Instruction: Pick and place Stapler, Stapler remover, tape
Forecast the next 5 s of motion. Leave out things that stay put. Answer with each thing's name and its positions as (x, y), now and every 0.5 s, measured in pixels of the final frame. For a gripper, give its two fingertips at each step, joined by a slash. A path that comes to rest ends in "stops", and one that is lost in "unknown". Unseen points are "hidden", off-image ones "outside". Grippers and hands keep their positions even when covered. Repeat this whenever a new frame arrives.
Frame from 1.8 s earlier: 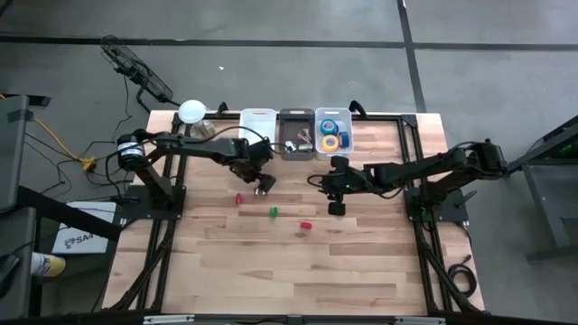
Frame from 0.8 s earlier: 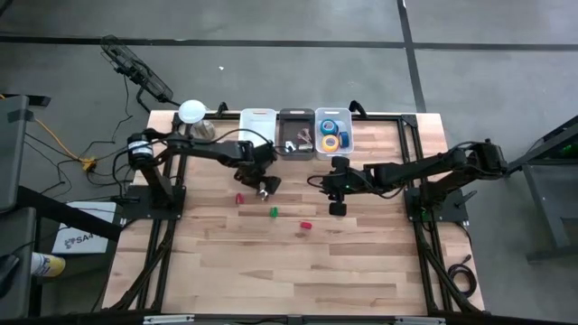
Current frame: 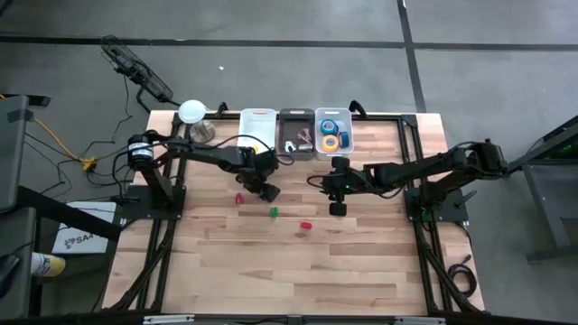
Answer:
silver staple remover: hidden hidden hidden (272, 183) (279, 183) (287, 177) (289, 165) (291, 153) (292, 147) stops
robot's left gripper: (262, 193)/(270, 199) (263, 193)/(268, 197) (264, 193)/(267, 197) (270, 190)/(273, 194) (277, 189)/(279, 194) (291, 178)/(292, 182) (292, 141)/(294, 146) (290, 137)/(293, 142) (290, 136)/(292, 141) (291, 135)/(293, 145) (290, 129)/(293, 143)
robot's right gripper: (320, 191)/(320, 185) (320, 191)/(321, 185) (320, 191)/(320, 185) (315, 202)/(313, 195) (313, 197)/(311, 190) (317, 180)/(317, 174) (327, 174)/(329, 168) stops

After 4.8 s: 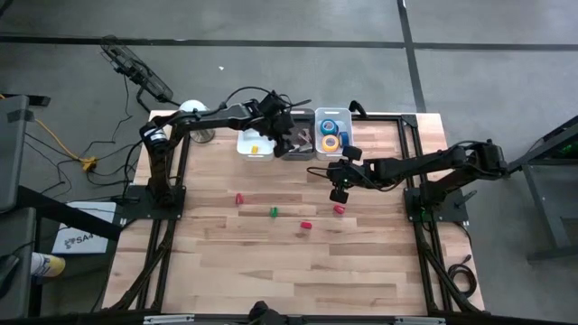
robot's left gripper: (291, 135)/(294, 148) (278, 128)/(280, 145) (253, 142)/(255, 160) (241, 160)/(244, 179) (239, 168)/(241, 186) (238, 167)/(240, 185) (239, 170)/(240, 188) (239, 170)/(239, 189) (239, 171)/(238, 189) (239, 170)/(239, 189) (245, 168)/(246, 187)
robot's right gripper: (329, 175)/(331, 169) (336, 176)/(338, 170) (345, 171)/(348, 166) (345, 178)/(348, 172) (346, 194)/(351, 183) (345, 213)/(349, 200) (340, 216)/(345, 202) (337, 216)/(343, 202) (339, 215)/(343, 205) (340, 213)/(342, 207) (324, 204)/(325, 202)

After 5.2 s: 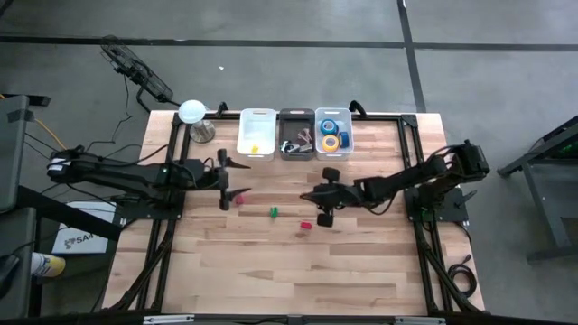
red mini stapler: hidden (292, 186) (289, 185) (288, 184) (288, 184) (288, 184) (288, 185) (288, 183) (287, 181) (277, 164) hidden
robot's left gripper: (250, 168)/(251, 188) (269, 170)/(270, 191) (285, 174)/(286, 195) (290, 176)/(290, 194) (290, 180)/(290, 190) (290, 183)/(290, 188) (290, 184)/(290, 188) (290, 183)/(290, 187) (289, 180)/(290, 184) (276, 157)/(277, 160) (260, 135)/(261, 138)
robot's right gripper: (309, 200)/(310, 196) (292, 189)/(292, 185) (288, 186)/(288, 183) (288, 186)/(288, 182) (288, 186)/(288, 182) (288, 186)/(288, 183) (288, 186)/(288, 183) (288, 185)/(289, 179) (292, 180)/(294, 170) (303, 170)/(308, 159) (304, 171)/(309, 160)

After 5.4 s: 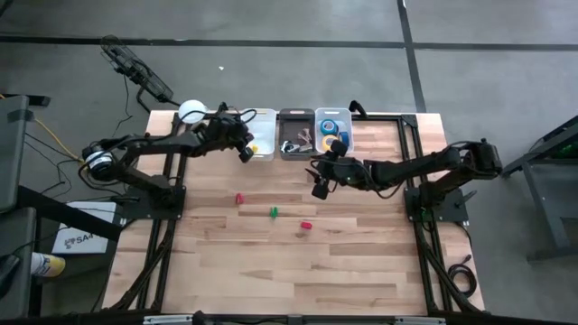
robot's left gripper: (251, 135)/(253, 137) (252, 137)/(254, 140) (250, 137)/(254, 146) (246, 152)/(246, 163) (247, 176)/(239, 184) (244, 186)/(233, 191) (243, 189)/(233, 193) (242, 196)/(232, 199) stops
robot's right gripper: (305, 169)/(310, 158) (305, 170)/(309, 159) (305, 171)/(309, 160) (305, 175)/(308, 164) (307, 182)/(308, 171) (308, 185)/(309, 174) stops

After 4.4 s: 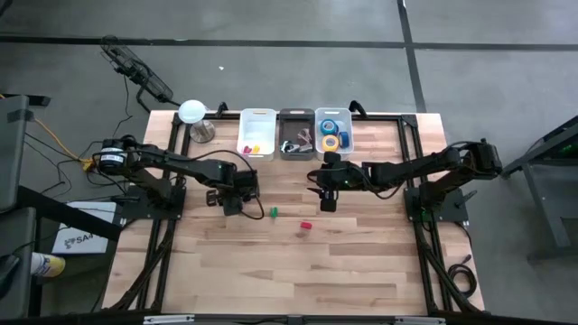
robot's left gripper: (246, 200)/(235, 202) (246, 200)/(235, 201) (244, 199)/(235, 201) (242, 199)/(239, 200) (247, 198)/(244, 200) (261, 183)/(259, 185) (264, 155)/(263, 158) (258, 137)/(259, 141) (260, 139)/(261, 142) (259, 139)/(261, 144) (258, 137)/(261, 147)

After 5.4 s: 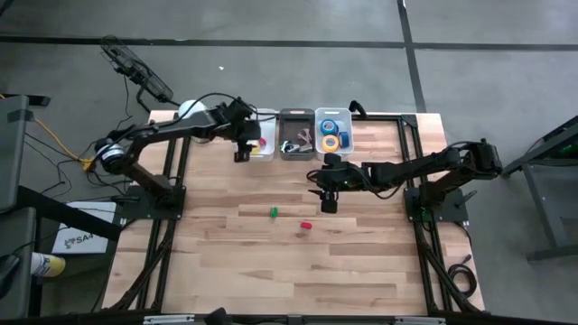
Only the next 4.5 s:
robot's left gripper: (256, 135)/(256, 147) (265, 165)/(256, 174) (275, 186)/(265, 190) (282, 203)/(271, 205) (282, 210)/(271, 210) (281, 212)/(270, 211) (278, 212)/(269, 211) (274, 212)/(271, 212) (269, 196)/(266, 197) (259, 157)/(257, 159)

